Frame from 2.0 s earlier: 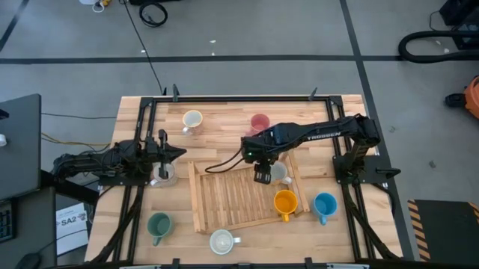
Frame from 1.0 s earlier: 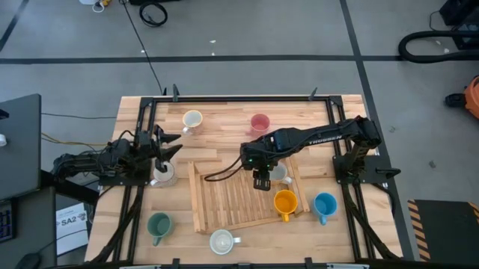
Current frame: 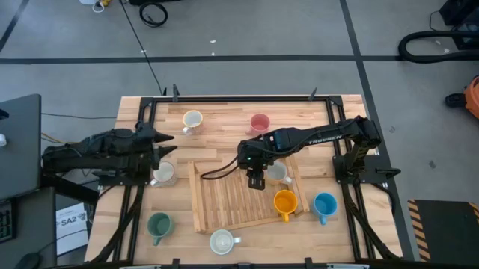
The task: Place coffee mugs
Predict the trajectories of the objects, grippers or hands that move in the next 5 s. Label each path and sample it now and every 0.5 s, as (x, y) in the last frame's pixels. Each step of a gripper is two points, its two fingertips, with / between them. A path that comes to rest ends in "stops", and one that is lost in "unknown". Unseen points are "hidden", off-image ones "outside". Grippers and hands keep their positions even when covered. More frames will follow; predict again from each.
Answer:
white mug: (164, 175) (164, 175) (164, 175) (164, 175) (164, 174) (165, 172) (166, 161) (178, 142) (190, 127) (199, 126) (209, 131)
robot's left gripper: (175, 138)/(178, 147) (168, 151)/(170, 160) (162, 155)/(164, 164) (162, 160)/(164, 168) (163, 163)/(163, 165) (163, 163)/(164, 164) (165, 151)/(165, 151) (170, 131)/(170, 131) (185, 117)/(185, 117) (191, 115)/(192, 116) (203, 123)/(203, 124)
robot's right gripper: (247, 176)/(248, 168) (246, 176)/(247, 168) (246, 176)/(247, 168) (246, 176)/(247, 168) (246, 176)/(247, 168) (246, 176)/(247, 168) (246, 175)/(246, 167) (230, 151)/(232, 144) (210, 122)/(213, 115) (207, 117)/(211, 110) (220, 122)/(224, 116)

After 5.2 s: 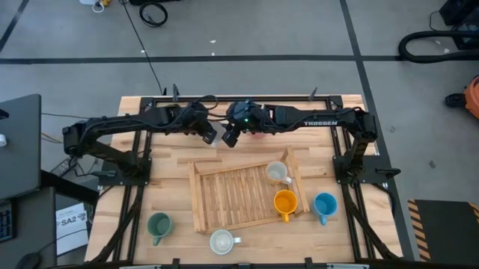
white mug: (214, 133) (219, 134) (217, 140) (213, 147) (213, 153) (215, 153) stops
robot's left gripper: (209, 125)/(209, 125) (216, 124)/(216, 124) (215, 129)/(215, 130) (204, 139)/(204, 139) (206, 147)/(206, 147) (207, 145)/(209, 147) (206, 144)/(210, 147) (201, 138)/(204, 141) (190, 132)/(193, 136) stops
robot's right gripper: (222, 124)/(227, 118) (225, 125)/(229, 119) (230, 128)/(234, 122) (232, 132)/(236, 126) (232, 132)/(236, 126) (232, 132)/(236, 126) (231, 135)/(235, 129) (222, 136)/(226, 130) (217, 140)/(220, 135) (217, 148)/(220, 142) (218, 149)/(220, 145)

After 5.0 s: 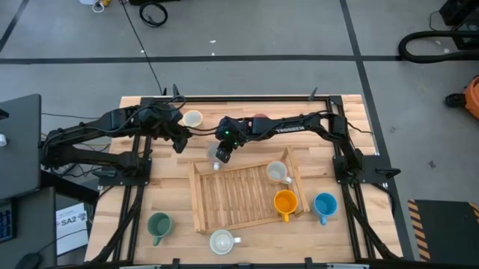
white mug: (216, 154) (219, 156) (228, 152) (246, 148) (268, 182) (266, 196) (265, 203) stops
robot's right gripper: (218, 149)/(220, 145) (220, 148)/(221, 147) (228, 143)/(229, 142) (248, 137)/(249, 136) (266, 170)/(267, 169) (264, 186)/(264, 184) (261, 196)/(261, 195) stops

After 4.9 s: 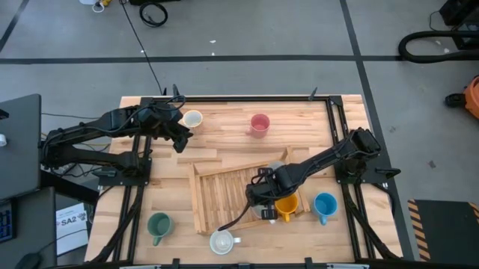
robot's right gripper: (261, 199)/(260, 197) (261, 202)/(260, 195) (259, 203)/(258, 194) (258, 202)/(256, 193) (251, 193)/(249, 184) (244, 161)/(241, 153) (250, 127)/(248, 119) (258, 115)/(257, 108) (268, 122)/(266, 115) (268, 129)/(265, 123) (268, 132)/(264, 125)

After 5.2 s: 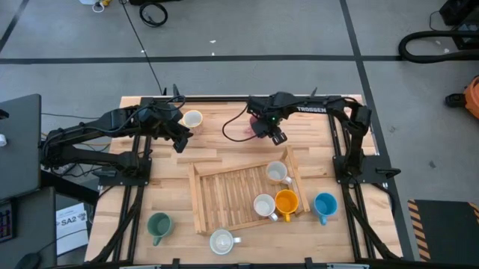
pink mug: (259, 126) (259, 126) (259, 127) (257, 136) (254, 152) (256, 170) (258, 179) stops
robot's right gripper: (268, 134)/(265, 129) (264, 133)/(264, 133) (264, 134)/(264, 133) (258, 141)/(258, 140) (253, 163)/(253, 162) (251, 179)/(252, 178) (255, 187)/(255, 186) (254, 183)/(254, 183) (255, 186)/(255, 186) (254, 184)/(254, 183) (254, 189)/(254, 189)

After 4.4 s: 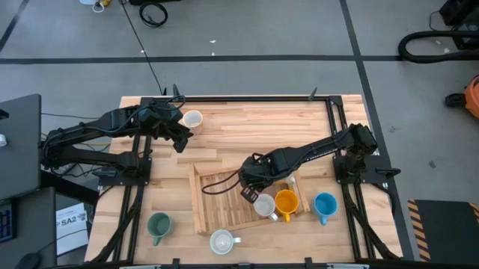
robot's left gripper: (190, 130)/(193, 134) (190, 130)/(193, 134) (190, 130)/(193, 134) (190, 130)/(193, 134) (190, 130)/(193, 134) (190, 130)/(193, 134) (190, 130)/(193, 134) (190, 130)/(193, 134) (193, 125)/(196, 130) (194, 120)/(198, 123) (196, 122)/(200, 125)
robot's right gripper: (254, 184)/(255, 184) (254, 189)/(254, 189) (253, 190)/(254, 188) (253, 192)/(255, 189) (251, 193)/(254, 187) (250, 193)/(254, 187) (249, 184)/(253, 178) (247, 172)/(250, 166) (249, 155)/(251, 149) (251, 131)/(253, 125) (251, 127)/(253, 121)

